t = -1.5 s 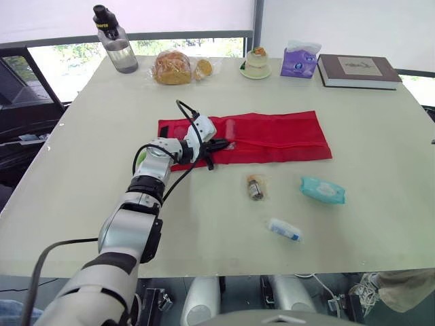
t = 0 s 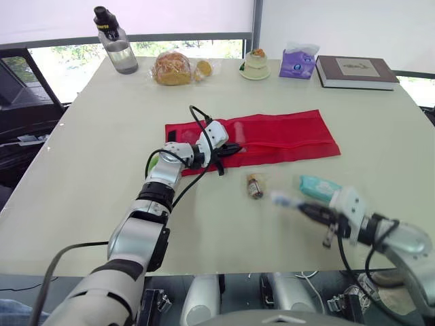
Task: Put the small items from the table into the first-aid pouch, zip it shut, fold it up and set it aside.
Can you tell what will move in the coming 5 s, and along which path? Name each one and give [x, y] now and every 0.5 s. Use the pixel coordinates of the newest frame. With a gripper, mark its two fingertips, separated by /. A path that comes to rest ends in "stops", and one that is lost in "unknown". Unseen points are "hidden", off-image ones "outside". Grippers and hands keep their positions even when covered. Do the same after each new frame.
red first-aid pouch: [251, 141] [257, 143] [262, 145] [265, 146] [263, 148] [261, 148] [258, 147] [254, 146] stops
white and blue bandage roll: [288, 202] [285, 184] [281, 167] [273, 150] [260, 138] [259, 136] [256, 136] stops
green ring zipper pull: [157, 165] hidden hidden hidden hidden hidden hidden hidden [161, 176] stops
left gripper: [241, 146]/[241, 149] [248, 148]/[248, 150] [255, 149]/[255, 152] [259, 151]/[259, 154] [258, 152]/[258, 155] [257, 153]/[257, 156] [252, 153]/[252, 156] [247, 153]/[247, 156] stops
right gripper: [299, 202]/[296, 207] [294, 184]/[290, 189] [289, 165]/[284, 171] [279, 149]/[273, 154] [267, 140]/[259, 146] [278, 143]/[269, 158] [320, 147]/[314, 170] [361, 151]/[359, 183] [390, 139]/[389, 176] [383, 152]/[380, 192] [300, 177]/[287, 205]

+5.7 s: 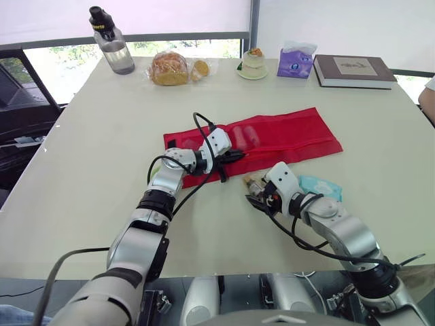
red first-aid pouch: [254, 145] [254, 147] [257, 152] [257, 157] [256, 158] [255, 158] [255, 158] [249, 157] [225, 152] [221, 151] [226, 151]
white and blue bandage roll: [253, 136] [254, 136] [259, 136] [260, 136] [259, 136] [258, 135] [257, 134] [250, 137] [231, 136] [228, 136] [233, 137]
small brown bottle in plastic wrap: [256, 185] [268, 166] [272, 157] [271, 152] [270, 151] [267, 149] [262, 145] [250, 147] [227, 145] [222, 145] [227, 145]
green ring zipper pull: [161, 176] [161, 176] hidden [179, 204] [179, 204] [179, 204] [179, 204] [165, 204] hidden hidden hidden
left gripper: [245, 153]/[245, 156] [247, 154]/[247, 157] [255, 159]/[255, 161] [259, 161]/[259, 164] [258, 161]/[258, 164] [258, 161]/[258, 163] [257, 160]/[257, 163] [242, 163]/[242, 166] [213, 153]/[213, 156] [209, 146]/[208, 162] [246, 125]/[249, 153]
right gripper: [263, 179]/[245, 196] [274, 165]/[265, 172] [277, 155]/[271, 162] [277, 150]/[266, 161] [285, 155]/[271, 165] [282, 155]/[272, 162] [266, 148]/[262, 153] [272, 155]/[268, 158] [315, 156]/[307, 166] [353, 151]/[339, 176] [362, 145]/[341, 174]

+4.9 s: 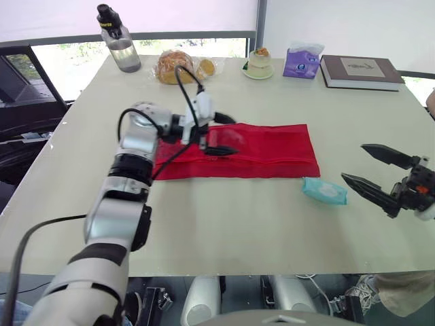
red first-aid pouch: [226, 151] [226, 151] [226, 151] [228, 151] [230, 151] [231, 151] [232, 151] [239, 154] [246, 156] [250, 158] [248, 160]
white and blue bandage roll: [233, 137] hidden [232, 135] [233, 135] [235, 134] [235, 134] [237, 134] [243, 137] [250, 139] [254, 141] [253, 142]
teal wipes packet: [324, 190] [324, 190] [324, 190] [324, 190] [324, 190] [324, 190] [324, 190] [320, 175] [316, 160] [312, 149] [308, 152]
green ring zipper pull: hidden [127, 168] [126, 168] [127, 169] [129, 170] [130, 170] [131, 170] [139, 171] [146, 173] [152, 175] [150, 177]
left gripper: [237, 122]/[239, 151] [285, 136]/[290, 160] [285, 142]/[287, 163] [287, 147]/[288, 161] [290, 151]/[290, 153] [291, 151]/[291, 154] [293, 151]/[293, 153] [299, 153]/[299, 156] [306, 155]/[306, 158] [311, 156]/[311, 159] [312, 154]/[312, 156]
right gripper: [360, 145]/[341, 174] [368, 145]/[342, 173] [373, 152]/[347, 179] [373, 161]/[348, 187] [368, 173]/[347, 199] [334, 173]/[326, 200] [334, 189]/[326, 198] [327, 177]/[319, 185] [320, 165]/[312, 171] [316, 157]/[306, 164] [316, 165]/[303, 173]

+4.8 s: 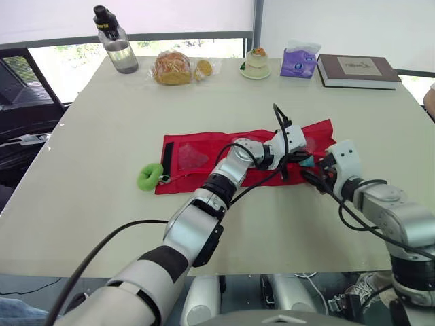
red first-aid pouch: [248, 160] [248, 160] [248, 159] [244, 161] [245, 160] [277, 163] [328, 167] [337, 168] [340, 169] [345, 170] [348, 170]
white and blue bandage roll: [253, 142] [253, 142] [253, 142] hidden [253, 144] [283, 146] [333, 150] [341, 150] [344, 151] [350, 153] [352, 153]
small brown bottle in plastic wrap: hidden hidden hidden hidden [248, 154] [279, 157] [330, 161] [339, 161] [342, 162] [348, 164] [350, 165]
teal wipes packet: [308, 151] [308, 153] [308, 143] [304, 145] [305, 145] [336, 148] [387, 153] [396, 154] [400, 155] [405, 158] [406, 158]
green ring zipper pull: [150, 177] [150, 177] [150, 177] [146, 178] [145, 179] [177, 180] [232, 183] [243, 183] [244, 183] [249, 184] [252, 184]
left gripper: [311, 153]/[311, 156] [313, 154]/[313, 157] [312, 156]/[312, 159] [305, 141]/[315, 162] [238, 146]/[245, 175] [208, 144]/[212, 178] [211, 142]/[218, 179] [203, 143]/[216, 168] [220, 156]/[224, 161] [243, 154]/[243, 159] [264, 150]/[257, 165]
right gripper: [319, 161]/[300, 172] [311, 171]/[307, 174] [314, 154]/[310, 158] [337, 162]/[330, 165] [344, 168]/[326, 171] [370, 172]/[355, 175] [415, 175]/[408, 179] [416, 173]/[396, 186] [379, 159]/[361, 185] [362, 151]/[347, 183] [359, 146]/[341, 181]

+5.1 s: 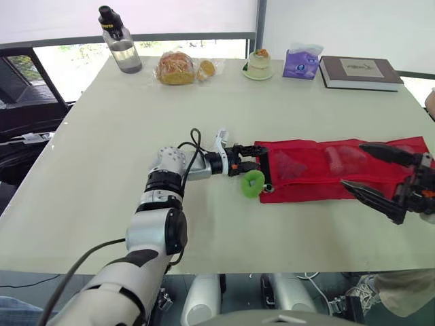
red first-aid pouch: [349, 170] [348, 170] [349, 171] [352, 172] [353, 173] [340, 168] [326, 162] [314, 158] [311, 158] [312, 158] [303, 161]
white and blue bandage roll: [353, 153] [353, 153] [353, 154] [356, 155] [357, 156] [343, 151] [328, 146] [315, 143] [312, 142] [312, 142] [303, 144]
small brown bottle in plastic wrap: [351, 165] [351, 165] [351, 165] [354, 167] [355, 167] [341, 161] [328, 156] [313, 153] [310, 152] [310, 152] hidden
teal wipes packet: [406, 158] [406, 158] [407, 159] [411, 160] [413, 161] [397, 155] [381, 148] [366, 141] [363, 140] [363, 140] [356, 141]
green ring zipper pull: [253, 184] [253, 184] [254, 184] [257, 185] [259, 185] [247, 183] [235, 181] [224, 182] [222, 183] [236, 174] [273, 166]
left gripper: [268, 149]/[260, 166] [260, 156]/[260, 160] [257, 156]/[254, 159] [272, 149]/[258, 161] [280, 145]/[269, 159] [265, 149]/[259, 158] [251, 153]/[249, 156] [241, 155]/[239, 158] [239, 157]/[237, 159] [239, 158]/[237, 161] [229, 162]/[228, 164]
right gripper: [358, 145]/[340, 181] [336, 147]/[321, 184] [332, 147]/[316, 183] [333, 147]/[317, 182] [328, 142]/[312, 179] [287, 143]/[274, 179] [246, 145]/[236, 179] [221, 170]/[216, 203] [219, 180]/[219, 197] [234, 175]/[232, 182] [270, 168]/[267, 172]

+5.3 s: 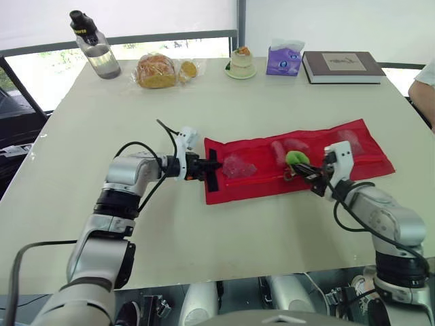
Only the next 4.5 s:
red first-aid pouch: [296, 163] [266, 167] [254, 160] [254, 160] [254, 160] [255, 160] [254, 160] [251, 159] [246, 158] [284, 157]
white and blue bandage roll: [296, 145] [271, 149] [259, 145] [259, 145] [260, 145] [260, 145] [260, 144] [258, 144] [254, 143] [284, 147]
small brown bottle in plastic wrap: hidden [269, 162] [254, 156] [255, 156] [255, 156] [256, 156] [256, 155] [254, 155] [248, 154] [280, 158]
teal wipes packet: [350, 143] [330, 149] [317, 149] [318, 149] [318, 149] [319, 149] [317, 148] [315, 147] [311, 148] [338, 140]
green ring zipper pull: [298, 161] [371, 162] [377, 164] [374, 170] [371, 177] [368, 183] [370, 176] [367, 171] [356, 169] [394, 148]
left gripper: [222, 164]/[222, 166] [194, 166]/[193, 168] [181, 156]/[180, 158] [194, 149]/[193, 163] [208, 142]/[207, 168] [222, 135]/[220, 174] [228, 141]/[225, 183] [232, 142]/[229, 185] [232, 136]/[230, 178] [229, 130]/[228, 172]
right gripper: [294, 163]/[291, 167] [364, 166]/[361, 173] [372, 166]/[370, 175] [364, 173]/[355, 178] [355, 179]/[341, 182] [346, 185]/[326, 185] [339, 175]/[329, 177] [336, 169]/[333, 172] [338, 170]/[335, 172] [377, 152]/[374, 155]

